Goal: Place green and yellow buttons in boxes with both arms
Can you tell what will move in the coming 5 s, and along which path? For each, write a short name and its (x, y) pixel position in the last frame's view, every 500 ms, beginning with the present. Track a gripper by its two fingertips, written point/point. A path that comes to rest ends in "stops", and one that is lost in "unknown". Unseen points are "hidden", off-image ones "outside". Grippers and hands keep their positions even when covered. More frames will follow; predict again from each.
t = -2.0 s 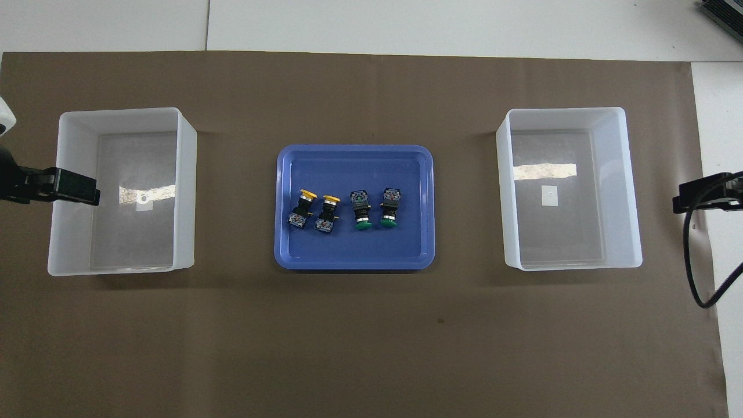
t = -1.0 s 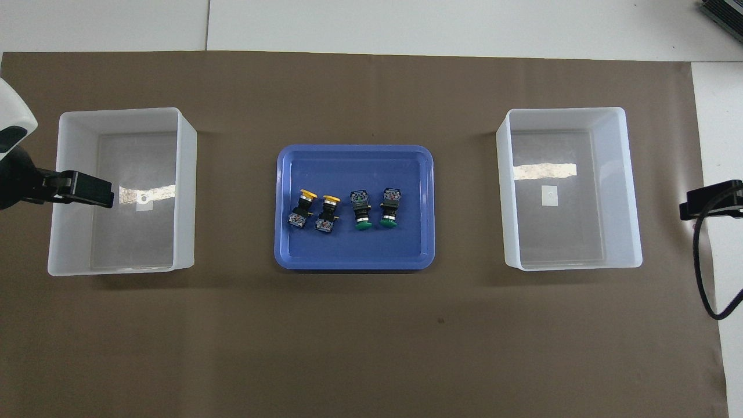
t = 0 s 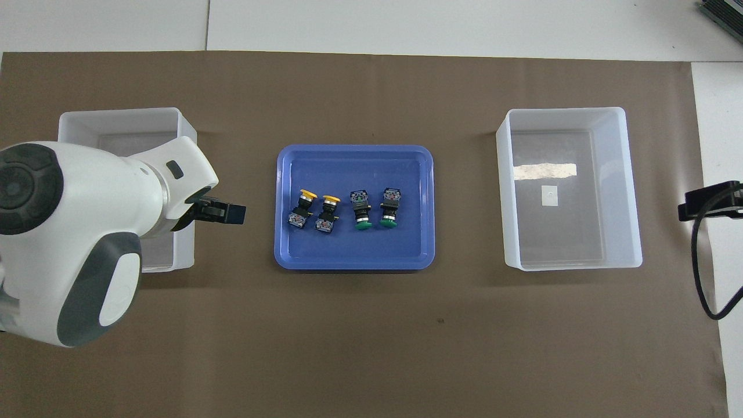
yellow push button: (329, 214) (329, 214) (329, 214) hidden hidden hidden hidden (311, 206) hidden (135, 147) (136, 145)
robot's left gripper: (238, 210)/(186, 201) (300, 210)/(254, 204) (317, 208)/(273, 202) (342, 218)/(303, 213) (346, 222)/(319, 219) (336, 221)/(319, 219) (313, 207)/(295, 206) (243, 182)/(223, 184) (162, 160)/(142, 162) (146, 157)/(126, 157) (147, 154)/(129, 154)
robot's right gripper: outside/(685, 212) outside/(683, 213) outside/(683, 213) outside/(683, 213) outside/(682, 214) outside/(682, 214) outside/(679, 212) (613, 189)/(553, 188) (478, 175)/(432, 172) (429, 184)/(387, 183) (418, 197)/(378, 198)

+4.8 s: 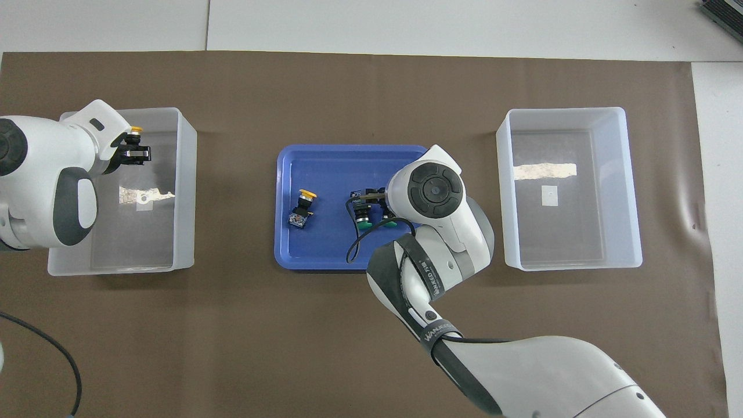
green push button: (390, 207) (390, 207) hidden (482, 180) (564, 155) (561, 166) (557, 173) (557, 173) hidden (557, 173) (557, 173)
robot's left gripper: (143, 154)/(124, 154) (153, 150)/(135, 150) (160, 141)/(119, 141) (157, 142)/(109, 140) (222, 159)/(174, 153) (294, 193)/(250, 185) (332, 217)/(293, 210) (330, 217)/(291, 210) (325, 209)/(285, 203) (323, 222)/(291, 216) (311, 218)/(294, 215)
robot's right gripper: (418, 196)/(378, 196) (413, 201)/(383, 201) (411, 196)/(393, 195) (520, 164)/(499, 165) (576, 150)/(558, 155) (566, 157)/(549, 163) (576, 154)/(542, 165) (571, 147)/(527, 154) (492, 160)/(447, 162) (467, 168)/(424, 170) (436, 181)/(394, 183)

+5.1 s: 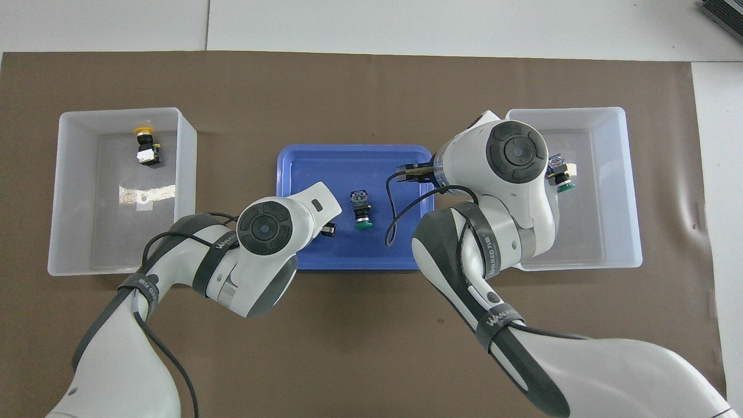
yellow push button: hidden hidden (172, 147) (130, 145) (107, 142) (116, 141) (121, 143) (127, 146) stops
green push button: (361, 209) (361, 209) (361, 209) (369, 201) (415, 192) (549, 190) (562, 222) (554, 217) stops
robot's left gripper: (308, 215)/(290, 213) (231, 174)/(211, 174) (147, 159)/(126, 163) (122, 157)/(103, 160) (125, 150)/(106, 151) (131, 152)/(112, 152) (132, 153)/(112, 152) (135, 153)/(108, 152) (139, 151)/(100, 150) (144, 153)/(97, 150) (143, 173)/(92, 167)
robot's right gripper: (431, 183)/(389, 184) (387, 194)/(347, 197) (377, 206)/(340, 211) (374, 198)/(356, 200) (467, 170)/(446, 171) (572, 191)/(552, 195) (571, 219)/(553, 224) (564, 211)/(544, 216) (588, 183)/(545, 186) (651, 178)/(600, 176) (736, 193)/(673, 189)

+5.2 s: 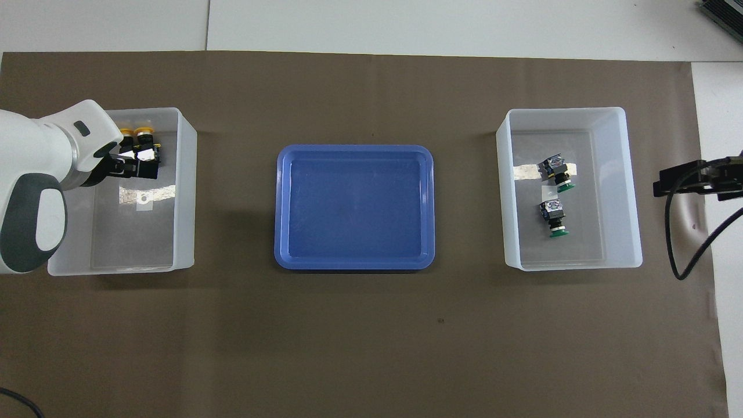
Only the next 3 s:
robot's left gripper: (128, 177)/(72, 171) (82, 169)/(16, 164) (78, 176)/(11, 173) (75, 209)/(9, 206) (66, 206)/outside stops
robot's right gripper: outside/(692, 193) outside/(692, 206) outside/(690, 212) outside/(686, 217) stops

